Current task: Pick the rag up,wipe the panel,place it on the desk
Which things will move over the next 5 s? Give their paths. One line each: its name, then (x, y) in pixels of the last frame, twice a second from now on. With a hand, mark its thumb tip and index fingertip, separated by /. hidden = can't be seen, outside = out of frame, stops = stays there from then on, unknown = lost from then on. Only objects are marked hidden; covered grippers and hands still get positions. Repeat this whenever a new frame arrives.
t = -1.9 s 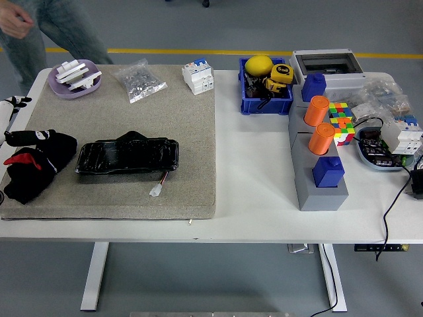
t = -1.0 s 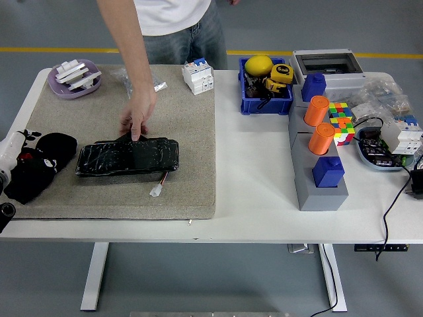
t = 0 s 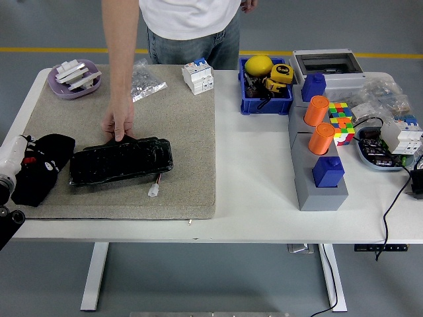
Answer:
black rag with red trim: (40, 168) (36, 162) (33, 154) (64, 165) (93, 167) (127, 166) (139, 169) (137, 170) (109, 170) (77, 169) (65, 170)
robot hand: (55, 165)/(38, 145) (50, 158)/(34, 137) (48, 149)/(28, 127) (77, 161)/(59, 141) (107, 164)/(90, 141) (139, 165)/(126, 141) (152, 168)/(142, 143) (151, 169)/(140, 144) (123, 169)/(107, 145) (92, 167)/(73, 145) (79, 167)/(59, 146)

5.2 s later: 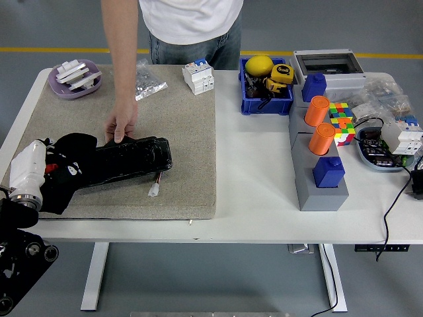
black rag with red trim: (65, 171) (106, 168) (135, 169) (141, 170) (122, 172) (94, 175) (74, 179) (69, 180) (88, 175) (125, 167) (144, 163)
robot hand: (79, 168)/(59, 147) (121, 167)/(105, 143) (149, 168)/(137, 143) (155, 170)/(144, 144) (136, 172)/(121, 146) (109, 175)/(90, 151) (87, 178)/(68, 155) (81, 178)/(61, 155) (101, 173)/(83, 149) (138, 167)/(125, 142) (158, 162)/(147, 138)
human hand on the right: outside outside outside outside (216, 55)/(219, 69) (178, 89)/(180, 113) (199, 71)/(201, 85) outside outside outside outside

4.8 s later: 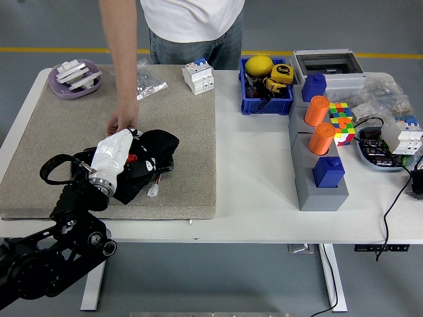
black rag with red trim: (141, 164) (143, 162) (119, 165) (91, 168) (65, 169) (46, 157) (40, 157) (34, 163) (33, 164) (35, 166) (36, 167)
robot hand: (155, 164)/(143, 139) (157, 162)/(145, 137) (132, 165)/(117, 140) (104, 167)/(85, 144) (78, 167)/(57, 145) (58, 154)/(38, 132) (54, 154)/(33, 133) (46, 158)/(26, 138) (46, 160)/(27, 139) (48, 162)/(32, 141) (50, 163)/(34, 142)
human hand on the left: (121, 141)/(133, 137) (120, 141)/(132, 137) (119, 141)/(132, 137) (118, 142)/(132, 138) (117, 141)/(134, 138) (123, 133)/(137, 137) outside (77, 22)/(72, 31) outside outside outside

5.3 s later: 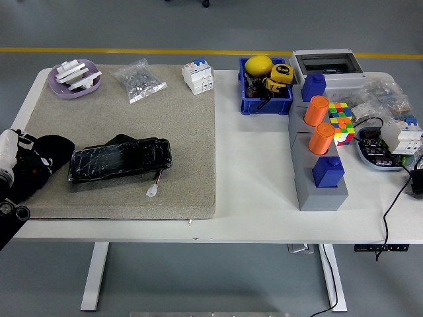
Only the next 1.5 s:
robot hand: (52, 161)/(33, 142) (51, 135)/(30, 124) (32, 91)/(18, 96) (9, 57)/(11, 73)

